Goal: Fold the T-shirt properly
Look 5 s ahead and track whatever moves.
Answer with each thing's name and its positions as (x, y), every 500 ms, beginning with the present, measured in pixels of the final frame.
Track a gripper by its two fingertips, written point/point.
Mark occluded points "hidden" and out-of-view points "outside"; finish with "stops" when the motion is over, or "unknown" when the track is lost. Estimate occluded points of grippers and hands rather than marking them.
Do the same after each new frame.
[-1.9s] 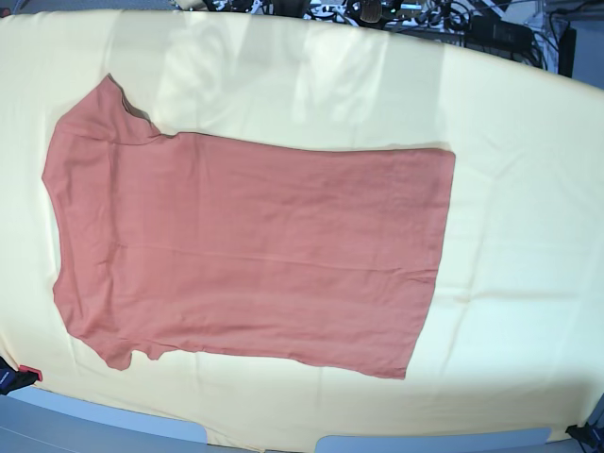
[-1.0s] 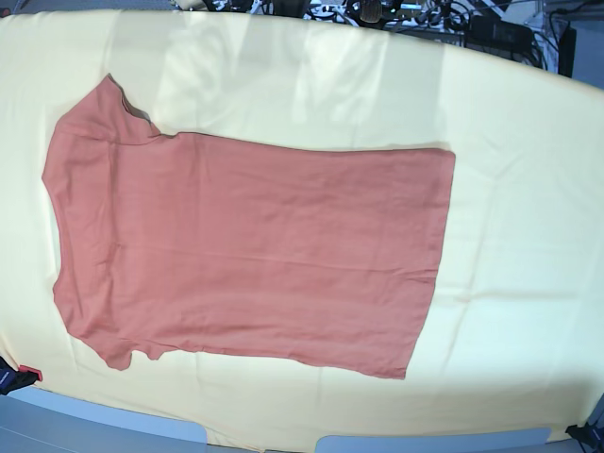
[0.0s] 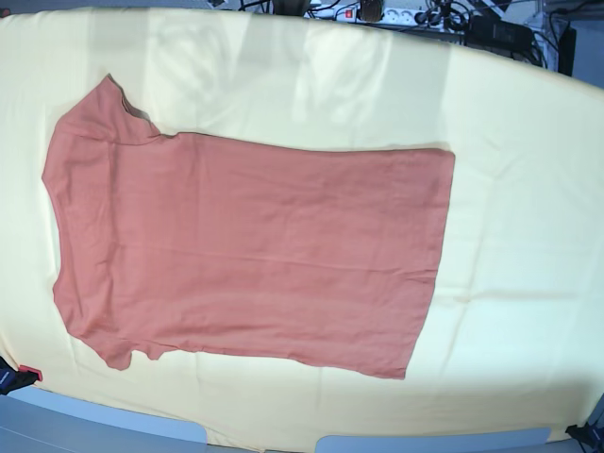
pink T-shirt: (238, 245) (238, 245) (238, 245) (238, 245) (238, 245) (238, 245) (237, 245) (237, 244) (236, 235) (237, 211) (239, 182)
robot's left gripper: outside outside outside (428, 28)/(428, 27) (441, 109)/(440, 108) (461, 170)/(446, 133) (416, 183)/(413, 147) (414, 172)/(414, 170) (418, 177)/(418, 175) (432, 131)/(432, 128) (438, 88)/(439, 85)
robot's right gripper: outside outside outside (113, 5)/(112, 7) (92, 87)/(91, 88) (138, 116)/(122, 129) (146, 97)/(112, 121) (143, 87)/(109, 111) (113, 108)/(110, 110) (94, 70)/(92, 73) (97, 43)/(94, 46)

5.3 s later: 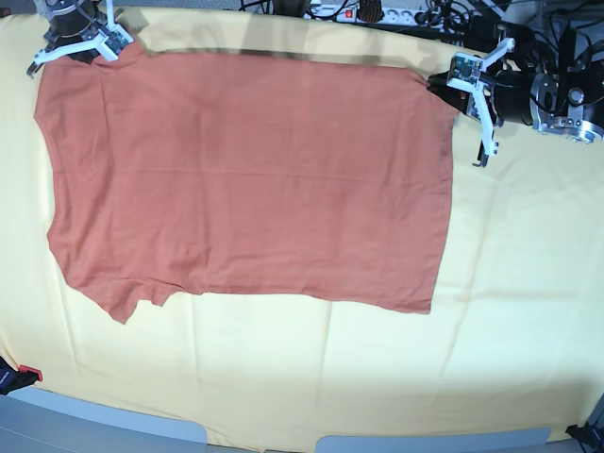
pink T-shirt: (237, 178) (239, 191) (238, 203) (238, 209) (238, 208) (238, 210) stops
robot's left gripper: (432, 84)/(433, 82) (430, 124)/(430, 121) (431, 157)/(432, 154) (421, 182)/(421, 179) (418, 178)/(419, 175) (431, 164)/(433, 160) (403, 176)/(404, 172) (414, 184)/(414, 181) (403, 213)/(406, 175) (420, 183)/(429, 147) (433, 187)/(440, 151)
robot's right gripper: (89, 58)/(86, 61) (95, 101)/(92, 104) (95, 116)/(93, 119) (98, 138)/(95, 141) (99, 139)/(96, 141) (98, 140)/(95, 142) (94, 147)/(91, 149) (90, 156)/(87, 158) (99, 163)/(73, 181) (104, 126)/(82, 149) (92, 104)/(71, 128)

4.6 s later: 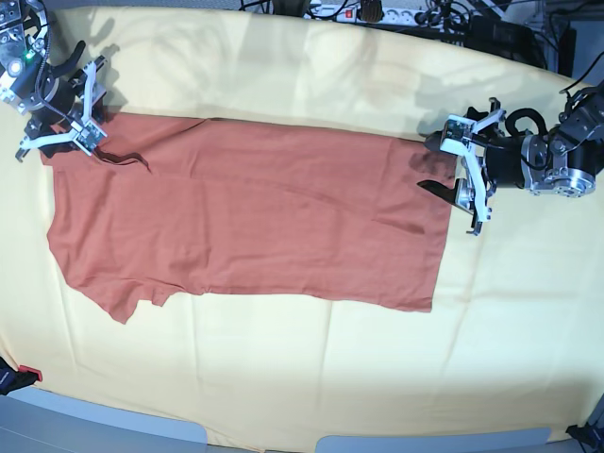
pink T-shirt: (239, 212) (239, 212) (239, 212) (239, 212) (239, 212) (239, 212) (237, 210) (238, 190) (242, 158) (244, 148) (246, 146)
robot's left gripper: (422, 184)/(430, 147) (437, 189)/(445, 153) (433, 188)/(439, 152) (427, 175)/(436, 139) (423, 173)/(434, 142) (415, 188)/(422, 155) (430, 194)/(430, 191) (432, 167)/(433, 164) (442, 117)/(442, 114) (436, 136)/(447, 95) (452, 151)/(460, 108)
robot's right gripper: (101, 120)/(79, 143) (92, 105)/(71, 128) (83, 112)/(66, 131) (84, 111)/(67, 129) (86, 110)/(68, 128) (86, 110)/(68, 128) (77, 117)/(74, 120) (72, 87)/(70, 90) (76, 50)/(74, 53) (87, 28)/(65, 58) (48, 53)/(21, 84)

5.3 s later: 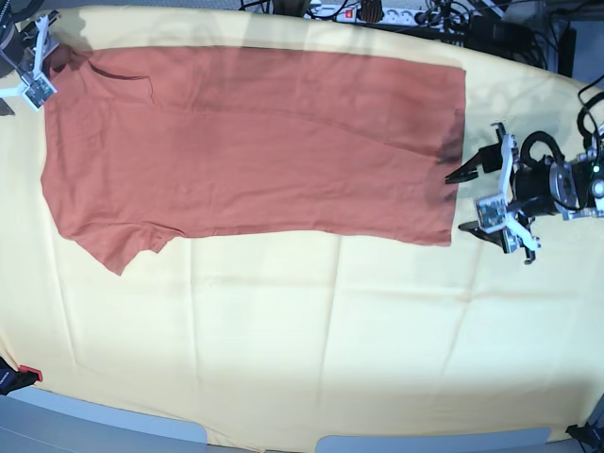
pink T-shirt: (246, 146) (246, 146) (246, 146) (249, 151) (252, 155) (251, 155) (251, 156) (251, 158) (250, 165) (249, 172) (250, 175)
robot's left gripper: (461, 224)/(450, 182) (477, 249)/(458, 234) (438, 240)/(421, 230) (424, 235)/(423, 234) (420, 259)/(420, 258) (414, 257)/(413, 256) (414, 257)/(413, 256) (414, 257)/(413, 256) (418, 267)/(417, 266) (420, 274)/(419, 273) (427, 284)/(426, 283)
robot's right gripper: (42, 80)/(13, 109) (41, 81)/(12, 109) (42, 84)/(13, 113) (54, 137)/(20, 163) (70, 214)/(39, 226) (82, 239)/(57, 238) (92, 238)/(70, 236) (79, 243)/(77, 242) (73, 251)/(70, 251) (71, 250)/(68, 250) (78, 243)/(75, 243)

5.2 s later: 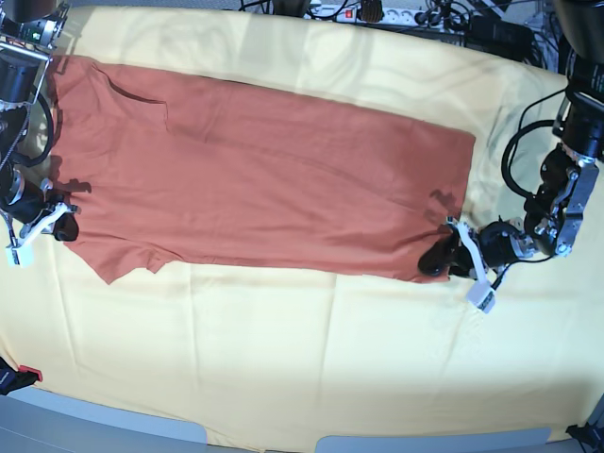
pink T-shirt: (250, 176) (248, 176) (250, 174) (249, 164) (248, 155) (245, 150) (241, 146) (239, 143) stops
robot's left gripper: (422, 267)/(421, 266) (405, 269)/(404, 268) (428, 261)/(428, 259) (428, 227)/(428, 226) (439, 224)/(439, 223) (448, 210)/(448, 209) (447, 181)/(446, 180) (451, 187)/(441, 168) (441, 180)/(432, 161) stops
robot's right gripper: (78, 244)/(75, 244) (73, 240)/(71, 240) (73, 229)/(70, 230) (70, 225)/(67, 225) (68, 224)/(65, 224) (70, 212)/(68, 213) (71, 198)/(66, 198) (95, 217)/(69, 221) (112, 221)/(84, 225) (113, 215)/(112, 215) (132, 206)/(131, 206)

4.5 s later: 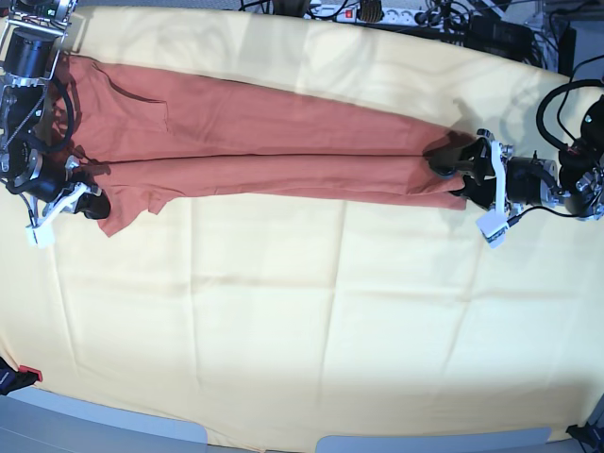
robot's left gripper: (441, 181)/(432, 162) (441, 181)/(432, 161) (442, 181)/(432, 162) (447, 190)/(438, 170) (451, 206)/(441, 186) (463, 225)/(453, 204) (497, 242)/(482, 228) (505, 200)/(488, 192) (477, 189)/(461, 182) (486, 196)/(468, 190) (454, 178)/(437, 173)
robot's right gripper: (113, 215)/(112, 215) (132, 206)/(131, 206) (106, 143)/(105, 144) (101, 139)/(99, 140) (98, 128)/(97, 129) (90, 161)/(65, 179) (90, 154)/(89, 154) (112, 139)/(110, 140) (112, 141)/(111, 141) (114, 143)/(112, 143) (113, 146)/(112, 147)

